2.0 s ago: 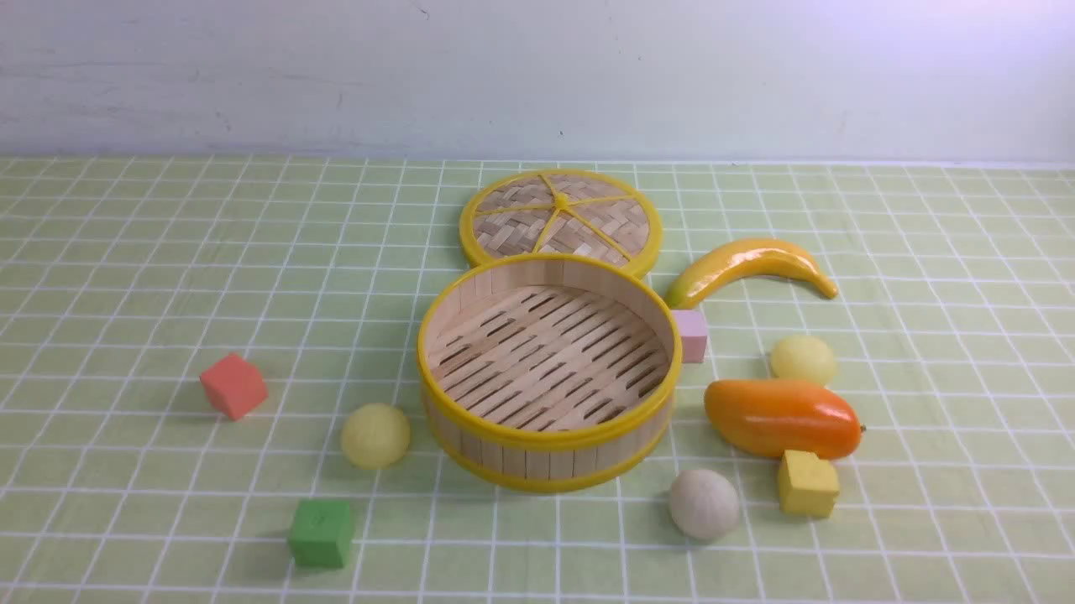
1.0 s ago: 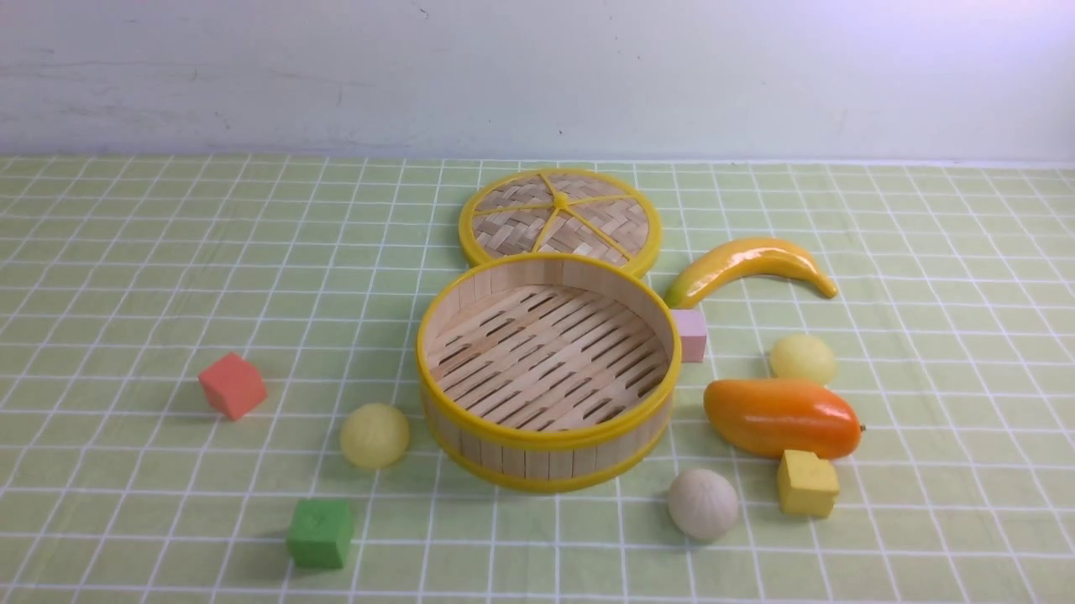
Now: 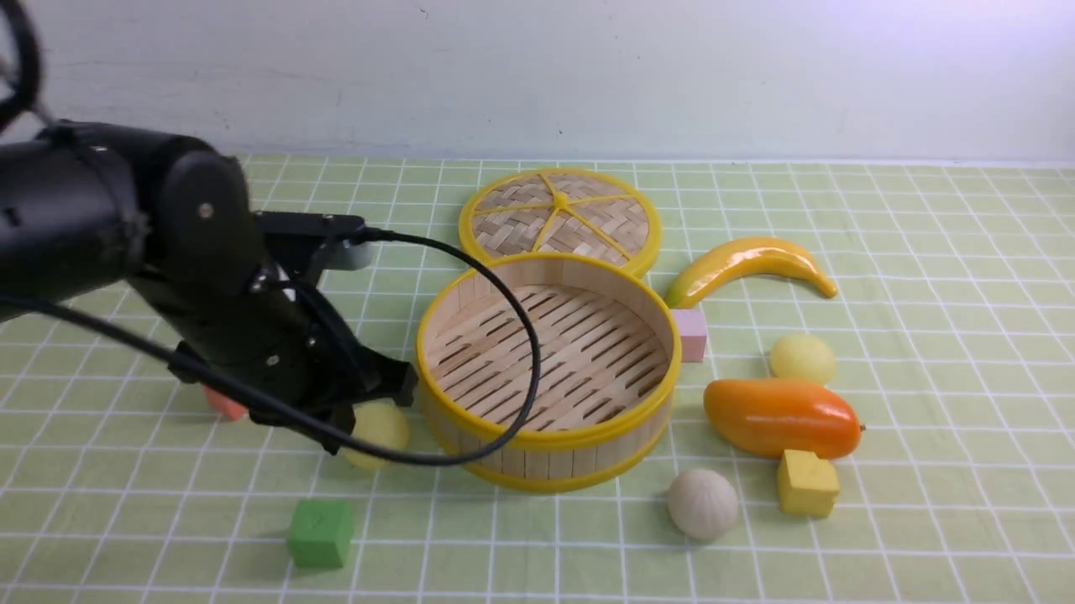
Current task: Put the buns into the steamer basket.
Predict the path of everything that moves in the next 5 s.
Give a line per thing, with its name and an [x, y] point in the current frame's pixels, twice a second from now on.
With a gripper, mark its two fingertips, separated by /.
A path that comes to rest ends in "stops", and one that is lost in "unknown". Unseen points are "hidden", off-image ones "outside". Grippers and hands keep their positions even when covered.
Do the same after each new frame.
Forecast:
yellow bun: [375, 436] [375, 436] [375, 436] [375, 440] [480, 320] [506, 376] stops
robot's left gripper: [352, 430]/[352, 430] [376, 403]/[410, 408] [373, 404]/[405, 408] [392, 423]/[392, 423] [471, 292]/[471, 292] [514, 353]/[533, 358] [460, 199]/[460, 199] [194, 439]/[194, 439] [128, 520]/[128, 520] stops
robot's right gripper: outside outside outside outside outside outside outside outside outside [1070, 543]/outside [752, 495]/[767, 489]

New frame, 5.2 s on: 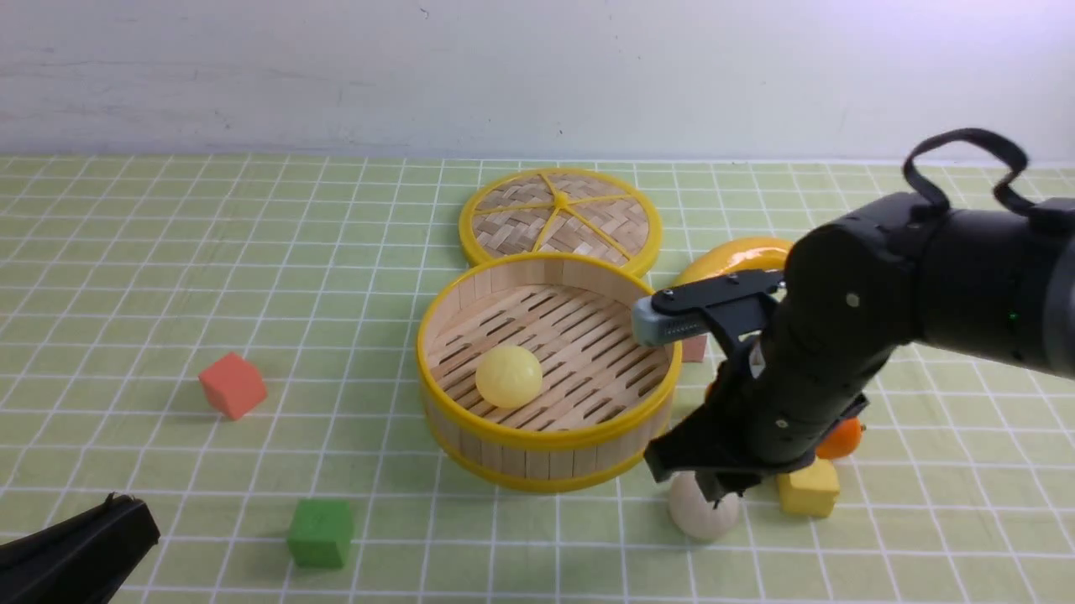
white bun: [702, 503] [707, 505] [704, 430] [600, 386] stops
yellow bun: hidden hidden [803, 362] [803, 362] [803, 362] [803, 362] [802, 361] [801, 361] [695, 342] [589, 323] [568, 318]
robot's right gripper: [700, 492]/[724, 482] [675, 492]/[708, 480] [694, 416]/[697, 415] [592, 360]/[600, 358] [688, 292]/[747, 273] [787, 348]/[829, 347] [790, 344]/[830, 343] [803, 353]/[809, 353] [678, 267]/[681, 267] [562, 312]/[580, 311] [641, 252]/[668, 249]

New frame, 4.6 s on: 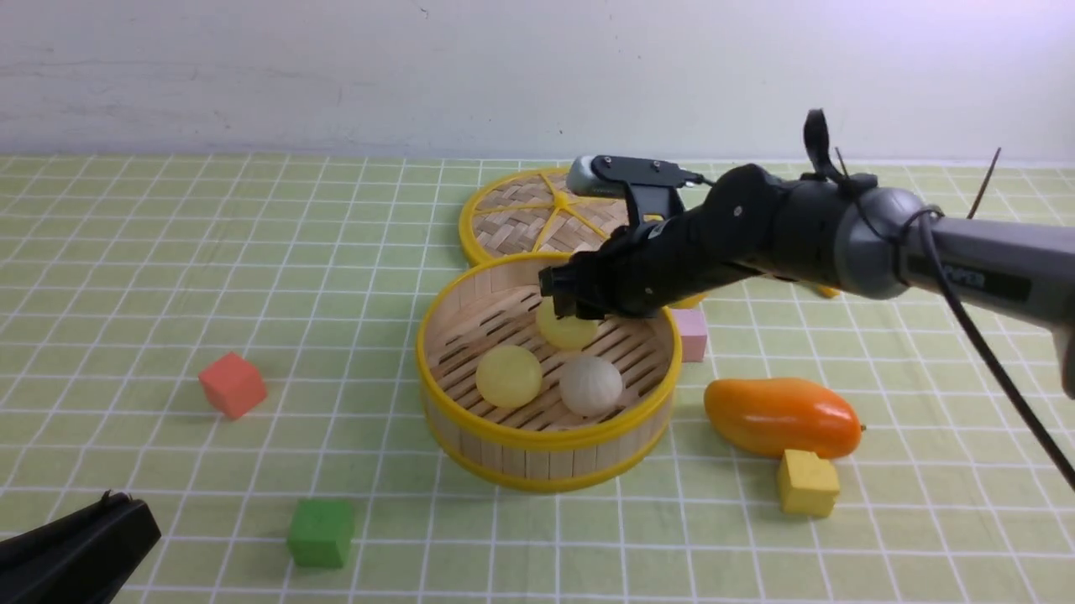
robot's left gripper: [124, 518]/[133, 522] [123, 517]/[134, 523] [122, 517]/[135, 523] [121, 517]/[137, 524] [121, 517]/[137, 524] [120, 516]/[138, 525] [119, 515]/[139, 524] [0, 589]/[0, 589] outside stops
robot's right gripper: [555, 306]/[584, 305] [724, 273]/[733, 272] outside outside outside outside stops

